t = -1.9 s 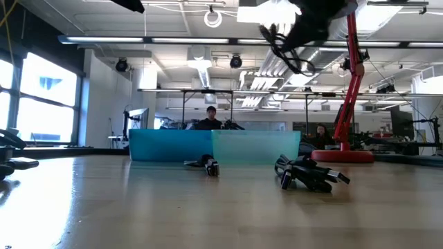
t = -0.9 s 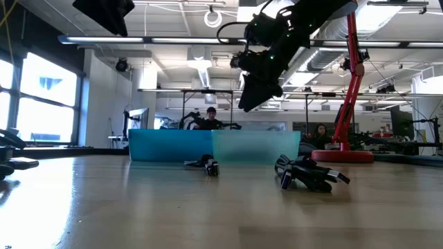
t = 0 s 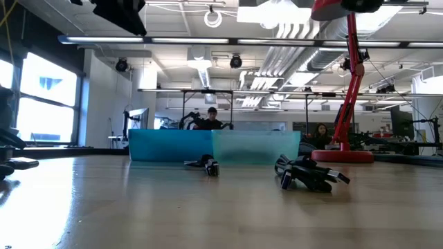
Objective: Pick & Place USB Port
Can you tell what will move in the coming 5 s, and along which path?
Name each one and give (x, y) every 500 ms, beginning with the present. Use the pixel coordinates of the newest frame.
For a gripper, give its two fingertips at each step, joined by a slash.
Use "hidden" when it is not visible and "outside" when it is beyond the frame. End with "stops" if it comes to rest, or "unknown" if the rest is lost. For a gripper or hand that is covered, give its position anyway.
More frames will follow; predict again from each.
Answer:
robot's left gripper: (144, 34)/(138, 33) (140, 34)/(133, 31) (111, 58)/(98, 53) (100, 46)/(83, 39) (96, 46)/(79, 38) (96, 46)/(79, 38) (96, 47)/(80, 38) (99, 49)/(84, 41) (102, 51)/(86, 44) (90, 74)/(73, 68) (90, 74)/(74, 68)

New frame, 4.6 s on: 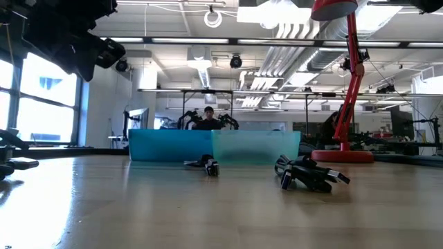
black tied USB cable: hidden hidden hidden hidden hidden hidden hidden (249, 33) (222, 18) (208, 12) (203, 22)
robot's left gripper: (88, 77)/(71, 71) (90, 74)/(74, 68) (91, 74)/(75, 68) (92, 74)/(75, 69) (91, 74)/(75, 69) (98, 78)/(83, 74) (125, 52)/(112, 48) outside outside outside outside

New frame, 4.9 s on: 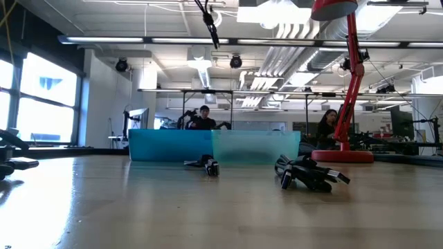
black tied USB cable: (208, 17) (185, 42) (168, 70) (167, 100) hidden hidden hidden hidden hidden hidden hidden
robot's left gripper: outside (190, 9)/(190, 9) (171, 64)/(171, 64) (172, 88)/(172, 88) (172, 89)/(170, 92) (148, 69)/(138, 65) (75, 62)/(60, 46) outside outside outside outside
robot's right gripper: outside outside outside (264, 25)/(267, 26) (256, 25)/(258, 26) (252, 13)/(253, 17) outside/(244, 3) outside outside stops

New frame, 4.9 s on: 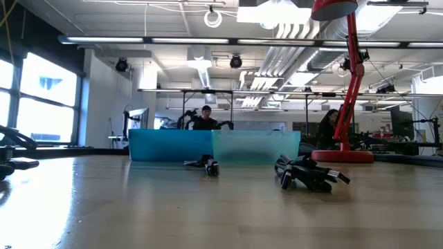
black looped USB cable: hidden hidden hidden hidden (142, 3) (170, 5) (180, 5) (181, 8) (199, 19) (248, 66) (248, 114)
black cable with thick plugs: (11, 165) (16, 168) (21, 172) stops
robot's left gripper: outside outside (7, 44)/(6, 44) outside outside outside outside outside outside (144, 2)/(145, 4) (139, 17)/(138, 20)
robot's right gripper: outside outside outside outside outside outside outside outside outside (247, 51)/(247, 51) (247, 103)/(247, 103)

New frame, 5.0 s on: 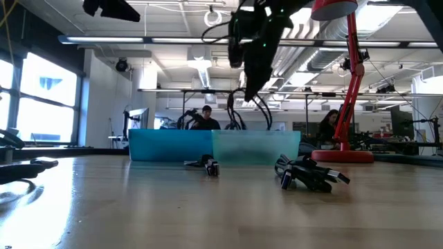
black looped USB cable: (248, 113) (247, 139) (247, 142) stops
black bundled USB cable: (309, 174) (309, 174) (309, 174) (309, 174) (309, 174) (309, 174) (309, 174) (309, 174) (309, 174) (308, 174) (276, 145)
robot's left gripper: (139, 16)/(139, 19) (136, 23)/(135, 26) (122, 19)/(113, 14) (115, 23)/(107, 13) (103, 40)/(95, 32) (72, 52)/(58, 44) (65, 54)/(50, 46) (68, 59)/(53, 53) (69, 59)/(54, 53) (69, 59)/(54, 53) (82, 33)/(66, 23)
robot's right gripper: (247, 100)/(247, 100) (243, 111)/(245, 112) (248, 80)/(251, 81) (263, 19)/(265, 39) (277, 12)/(290, 31) (266, 42)/(291, 55) (281, 123)/(314, 124) (273, 131)/(300, 132) (276, 144)/(298, 143) (273, 185)/(305, 180) (273, 189)/(277, 188)

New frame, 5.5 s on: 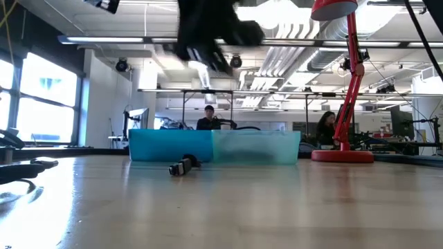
black bundled USB cable: (199, 54) (176, 0) (181, 3) (180, 4) (179, 6) (179, 14) (170, 50) (159, 99) (164, 125) (164, 130) (164, 130)
robot's left gripper: outside outside outside outside outside outside (157, 50)/(157, 50) (153, 109)/(153, 109) (161, 124)/(158, 125) (165, 98)/(161, 99) (148, 70)/(138, 62)
robot's right gripper: (182, 60)/(185, 63) outside outside outside/(181, 1) outside outside/(184, 5) (214, 24)/(225, 28) (226, 33)/(235, 32) (229, 35)/(237, 34) (242, 39)/(248, 37) (275, 35)/(280, 32)

